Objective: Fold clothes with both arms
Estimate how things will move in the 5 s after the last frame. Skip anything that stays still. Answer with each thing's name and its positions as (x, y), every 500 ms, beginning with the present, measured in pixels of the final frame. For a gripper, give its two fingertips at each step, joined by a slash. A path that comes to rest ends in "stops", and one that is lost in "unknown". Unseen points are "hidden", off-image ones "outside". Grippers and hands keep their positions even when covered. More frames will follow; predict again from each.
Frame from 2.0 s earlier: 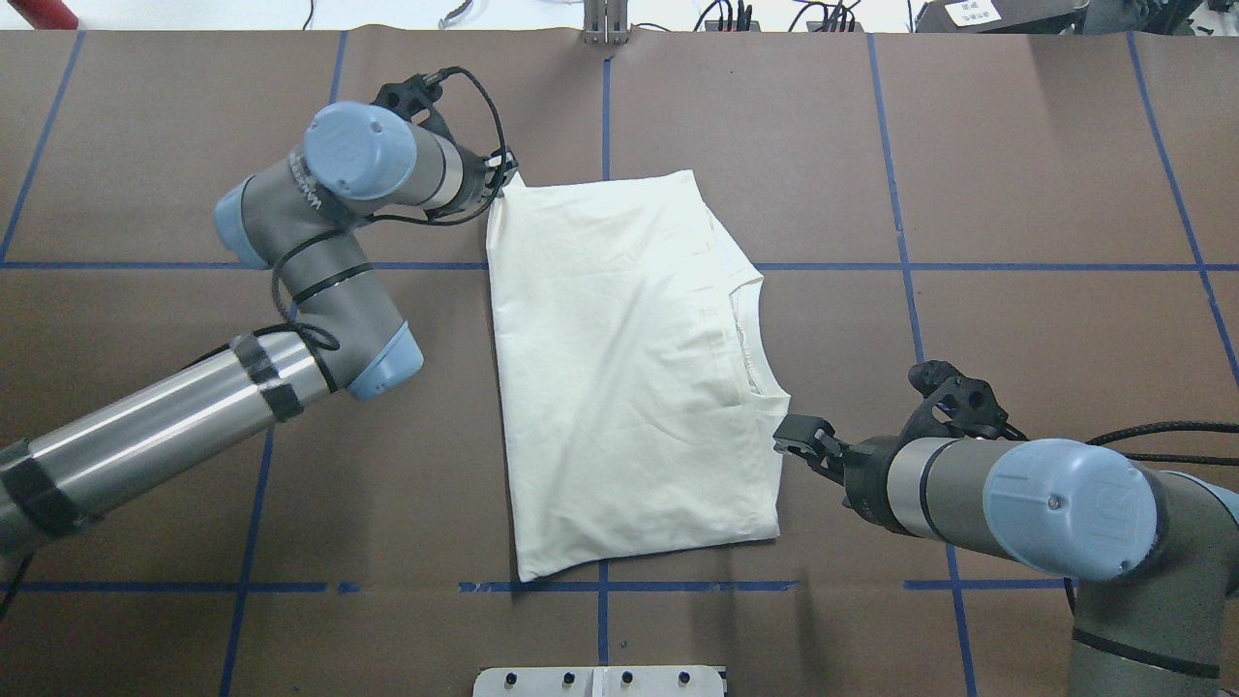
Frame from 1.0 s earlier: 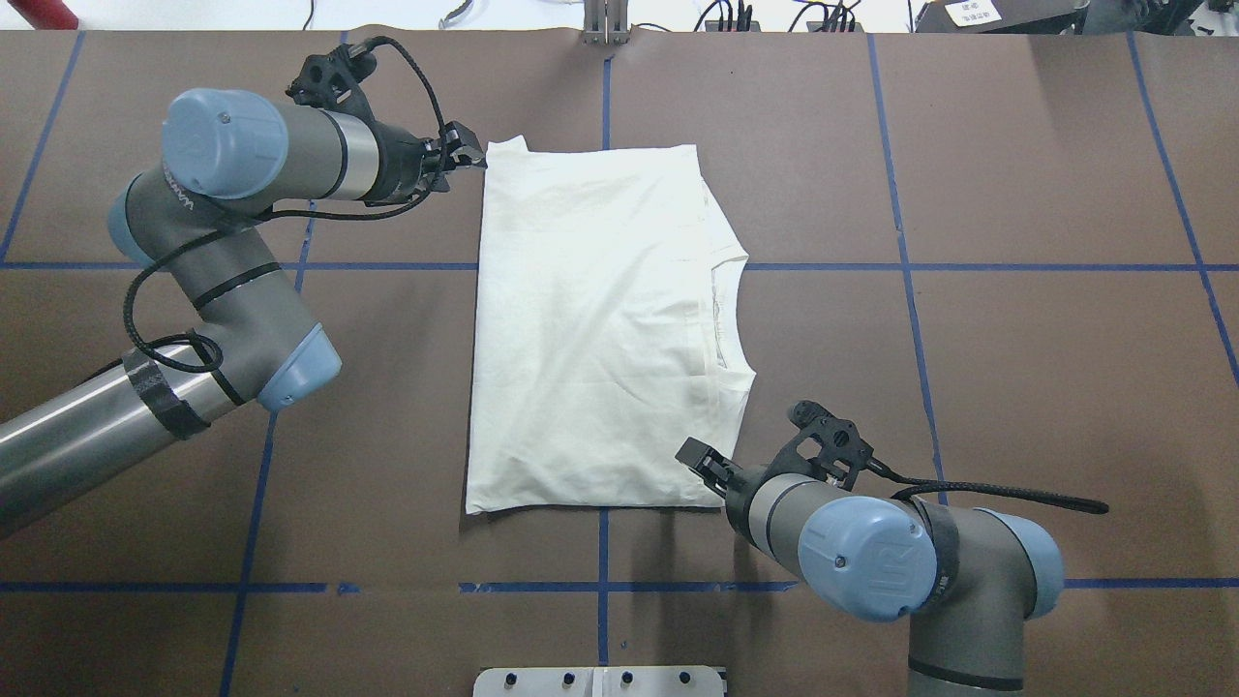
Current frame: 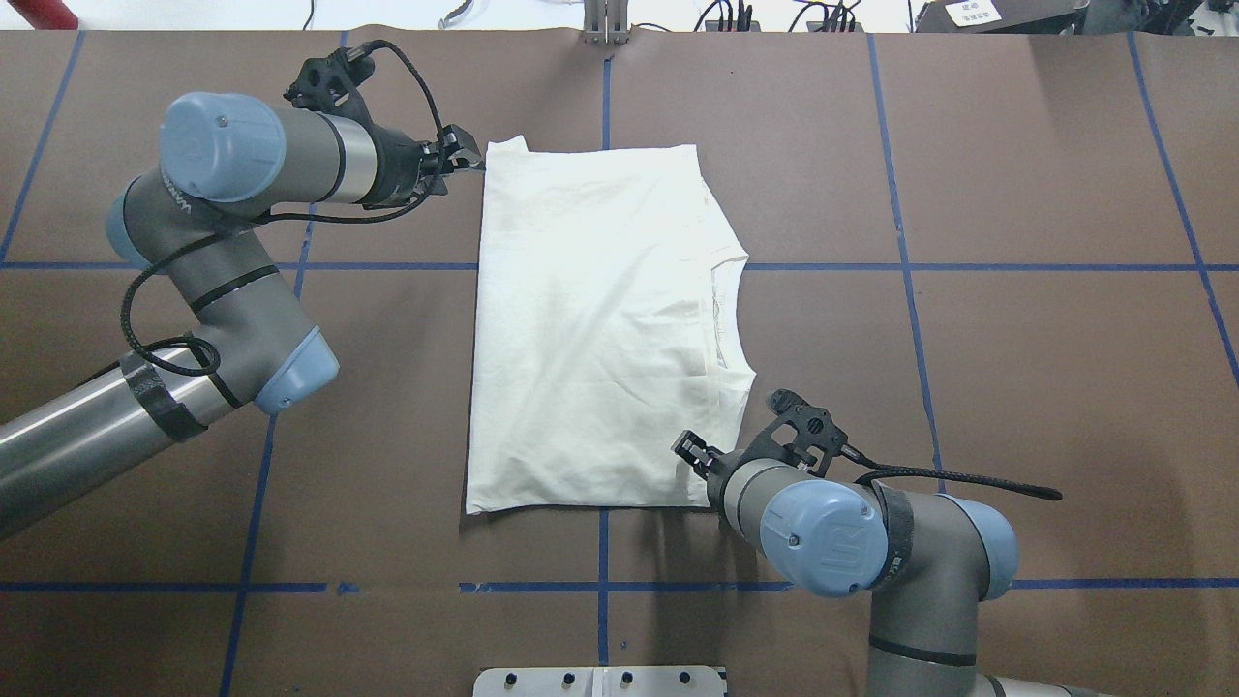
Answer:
white T-shirt: (604, 329) (604, 329) (604, 329) (606, 333) (608, 335) (610, 337) (610, 337) (610, 337) (619, 376) (623, 382) (622, 335)
robot's left gripper: (446, 185)/(481, 164) (445, 185)/(480, 165) (459, 259)/(492, 235) (466, 419)/(503, 395) (462, 469)/(499, 448) (467, 492)/(503, 472) (469, 492)/(498, 476) (486, 483)/(487, 483) (479, 491)/(481, 490) (484, 468)/(485, 468) (485, 333)/(486, 333)
robot's right gripper: (688, 450)/(730, 482) (702, 474)/(706, 476) (696, 465)/(699, 467) (704, 468)/(707, 470) (712, 477)/(714, 479) (711, 475)/(713, 477) (710, 474)/(713, 477) (709, 474)/(712, 476) (736, 503)/(739, 505) (744, 463)/(746, 466) (722, 354)/(725, 356)

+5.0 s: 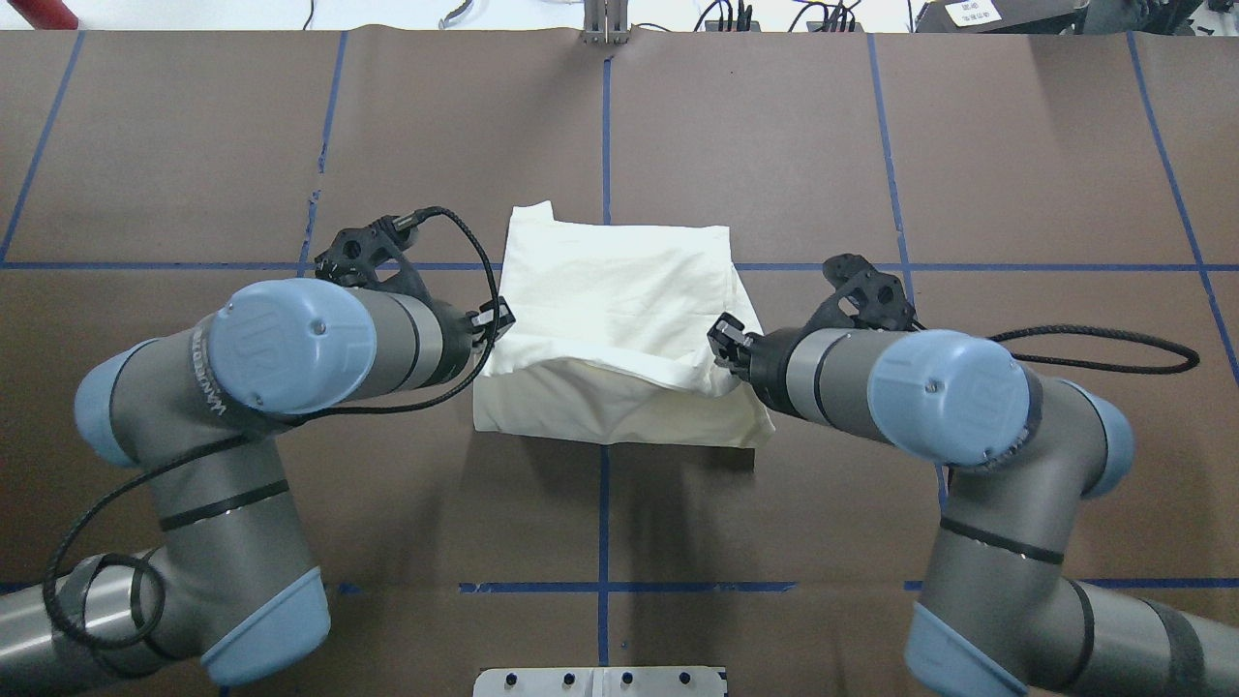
white T-shirt: (621, 337) (630, 320) (631, 318) (629, 316) (628, 316) (627, 312) (626, 304) stops
robot's left gripper: (485, 343)/(486, 342) (501, 278)/(502, 277) (504, 276)/(505, 276) (504, 270)/(505, 270) (506, 271)/(507, 270) (504, 255)/(505, 255) (500, 235)/(500, 234) (504, 223)/(511, 220) (488, 207)/(523, 188) (536, 252)/(537, 251) (538, 262)/(541, 261)
robot's right gripper: (723, 362)/(726, 365) (728, 299)/(730, 301) (725, 295)/(727, 297) (724, 295)/(727, 297) (726, 298)/(729, 300) (727, 288)/(729, 290) (731, 277)/(734, 279) (735, 270)/(740, 273) (714, 234)/(754, 261) (692, 234)/(752, 273) (689, 238)/(749, 277)

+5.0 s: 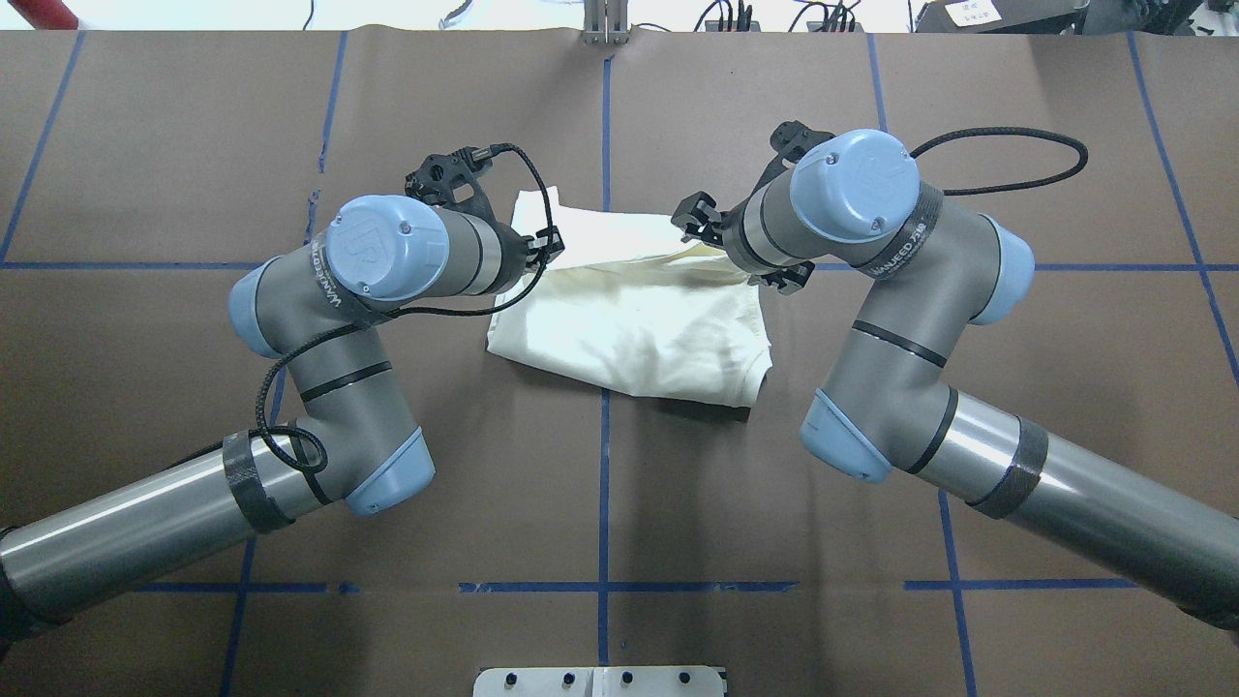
robot's left gripper: (538, 262)/(541, 261) (535, 259)/(544, 255) (544, 271)/(544, 271) (563, 230)/(563, 230) (505, 136)/(506, 136) (429, 101)/(429, 101) (309, 153)/(309, 153) (133, 192)/(134, 192) outside outside outside
robot's right gripper: (689, 238)/(749, 277) (687, 243)/(747, 282) (686, 246)/(747, 284) (686, 251)/(747, 289) (687, 262)/(747, 299) (688, 263)/(749, 300) (789, 219)/(854, 249) (1011, 152)/(1082, 174) (1217, 136)/outside outside outside

